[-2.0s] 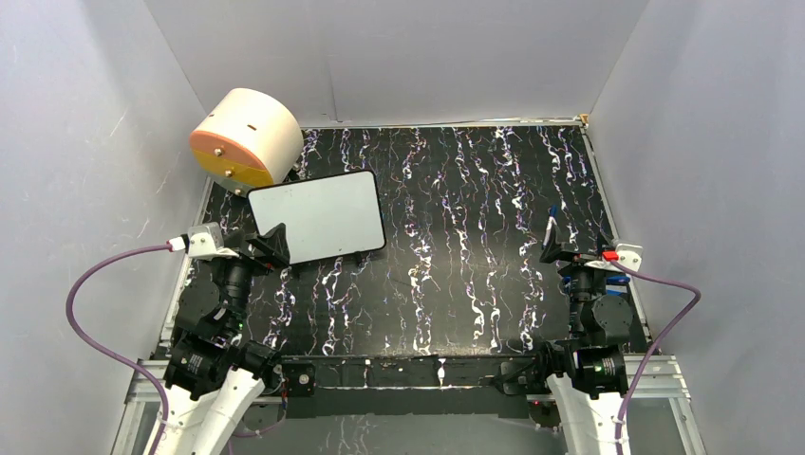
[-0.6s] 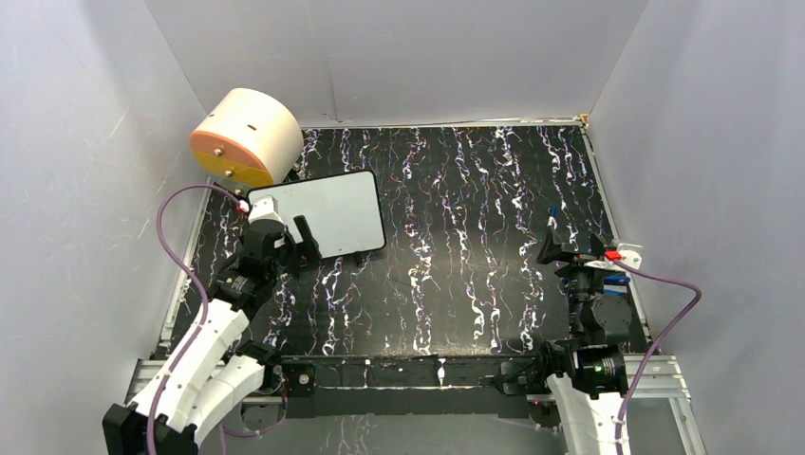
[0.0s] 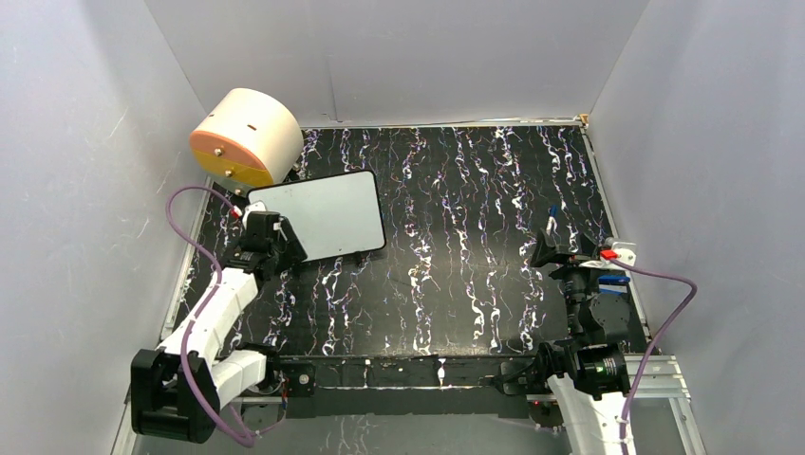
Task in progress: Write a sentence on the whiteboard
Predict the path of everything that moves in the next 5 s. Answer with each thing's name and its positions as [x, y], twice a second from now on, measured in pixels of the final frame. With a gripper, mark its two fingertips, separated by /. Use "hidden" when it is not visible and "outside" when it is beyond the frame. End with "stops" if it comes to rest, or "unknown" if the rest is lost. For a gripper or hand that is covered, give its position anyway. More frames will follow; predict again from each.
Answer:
black-framed whiteboard: [318, 219] [318, 219] [318, 219] [322, 215] [330, 211] [348, 209] [383, 212] [401, 219] stops
robot's left gripper: [276, 265]/[299, 253] [287, 270]/[301, 262] [292, 276]/[304, 268] [296, 270]/[305, 266] [312, 272]/[317, 270] [335, 271]/[340, 269] [367, 273]/[372, 271] [382, 278]/[386, 277] [383, 287]/[399, 283] [372, 251]/[405, 246] [323, 203]/[359, 199]
robot's right gripper: [541, 228]/[581, 232] [537, 229]/[575, 232] [536, 229]/[575, 232] [532, 230]/[571, 232] [532, 230]/[570, 231] [532, 230]/[571, 231] [532, 230]/[571, 231] [533, 230]/[573, 231] [537, 229]/[577, 232] [534, 229]/[573, 232] [525, 226]/[564, 233]

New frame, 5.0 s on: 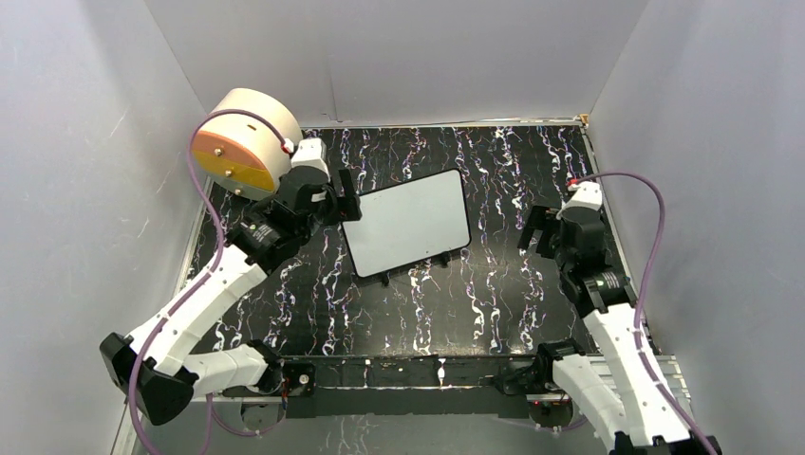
white marker: hidden hidden [548, 230] [548, 230] [548, 230] [546, 228] [536, 213] [487, 211] [444, 223] [409, 241] [402, 243]
blue marker cap: hidden hidden hidden hidden hidden hidden [537, 192] [481, 189] [430, 199] [390, 221] [381, 227]
robot's left gripper: [320, 201]/[357, 197] [273, 201]/[314, 197] [268, 200]/[309, 196] [276, 201]/[317, 200] [275, 201]/[315, 199] [286, 202]/[324, 204] [303, 202]/[339, 207] [321, 201]/[355, 205] [352, 214]/[381, 212] [369, 216]/[391, 206] [380, 221]/[386, 217]
robot's right gripper: [525, 227]/[563, 234] [526, 241]/[563, 251] [536, 226]/[570, 241] [538, 219]/[560, 228] [540, 228]/[549, 231] [544, 229]/[544, 229] [529, 219]/[529, 219] [486, 215]/[486, 215] [444, 226]/[444, 226] [410, 244]/[410, 244] [401, 242]/[401, 242]

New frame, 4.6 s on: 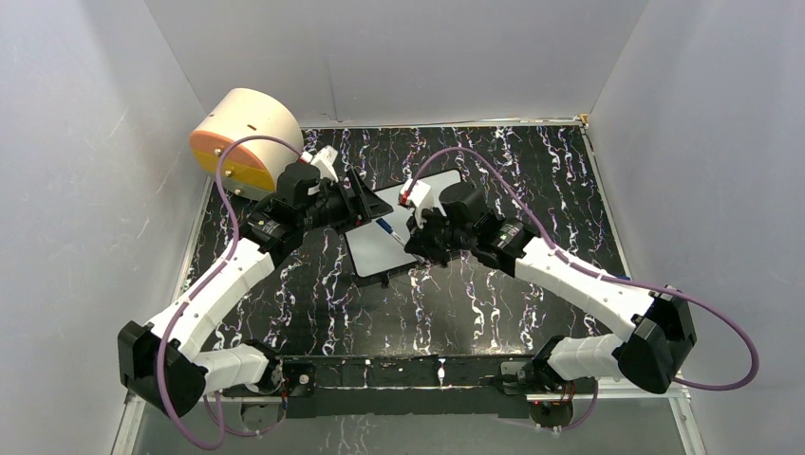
robot's left gripper: [372, 217]/[391, 207] [383, 219]/[385, 218] [377, 227]/[379, 225] [376, 225]/[377, 223] [379, 221]/[379, 219] [381, 218]/[382, 216] [384, 220]/[384, 218] [384, 220]/[385, 218] [386, 222]/[386, 220] stops
robot's right gripper: [406, 245]/[406, 245] [400, 240]/[400, 240] [395, 250]/[406, 238] [404, 246]/[415, 237] [402, 233]/[410, 227] [400, 234]/[407, 229] [400, 236]/[405, 231] [400, 234]/[404, 231] [401, 234]/[404, 232] [402, 234]/[403, 234] [407, 242]/[407, 241]

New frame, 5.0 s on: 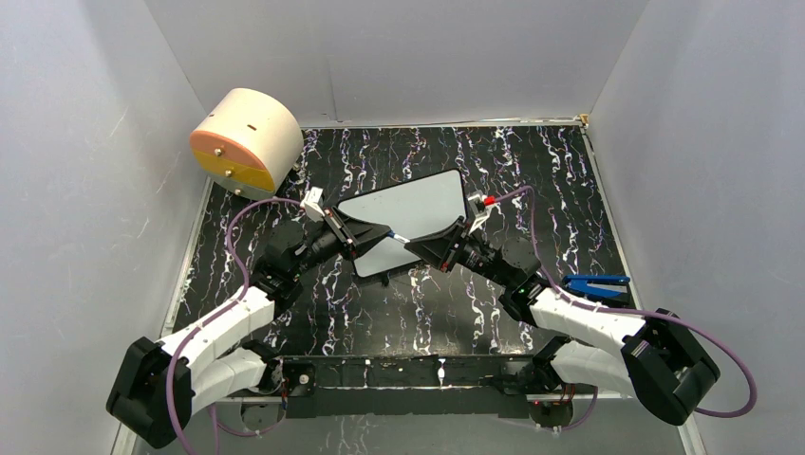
white marker: [414, 243] [415, 246] [421, 248] [435, 245] [438, 246] [437, 246] [434, 244] [426, 249] [418, 254] [415, 254] [411, 254]
blue marker cap: [387, 231] [359, 210] [333, 207] [315, 240] [313, 261] stops
robot's left gripper: [387, 227]/[387, 225] [353, 199]/[352, 197] [324, 189]/[326, 187] [311, 239]/[314, 238] [312, 261]/[316, 261] [307, 263]/[317, 262] [292, 226]/[317, 220] [307, 188]/[327, 184] [340, 193]/[348, 193] [352, 197]/[353, 197] [354, 201]/[354, 201]
robot's right gripper: [407, 242]/[407, 241] [412, 250]/[413, 249] [423, 251]/[425, 250] [434, 247]/[436, 245] [436, 247]/[439, 246] [435, 248]/[437, 247] [432, 245]/[434, 243] [425, 249]/[427, 248] [415, 255]/[417, 254] [412, 255]/[414, 253] [405, 256]/[408, 254]

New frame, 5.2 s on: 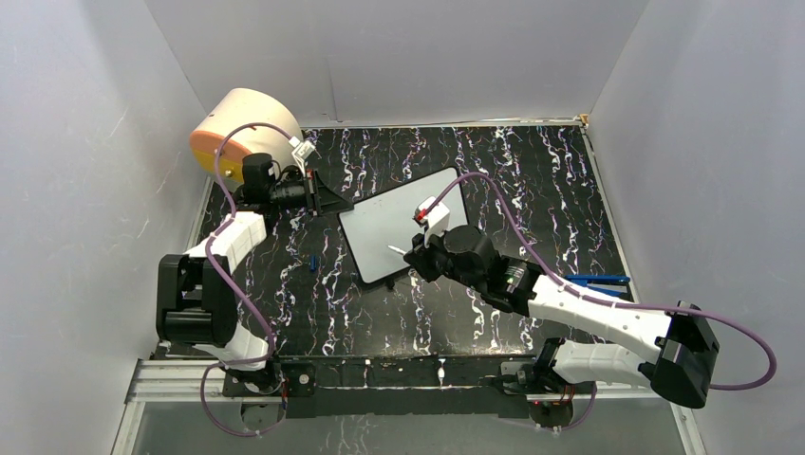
white marker: [409, 254] [407, 255] [395, 257] [384, 260] hidden hidden hidden hidden hidden hidden hidden
robot's right gripper: [405, 255]/[407, 253] [404, 255]/[406, 253] [394, 257]/[397, 255] [378, 252]/[381, 250] [367, 251]/[370, 249] [363, 244]/[365, 242] stops

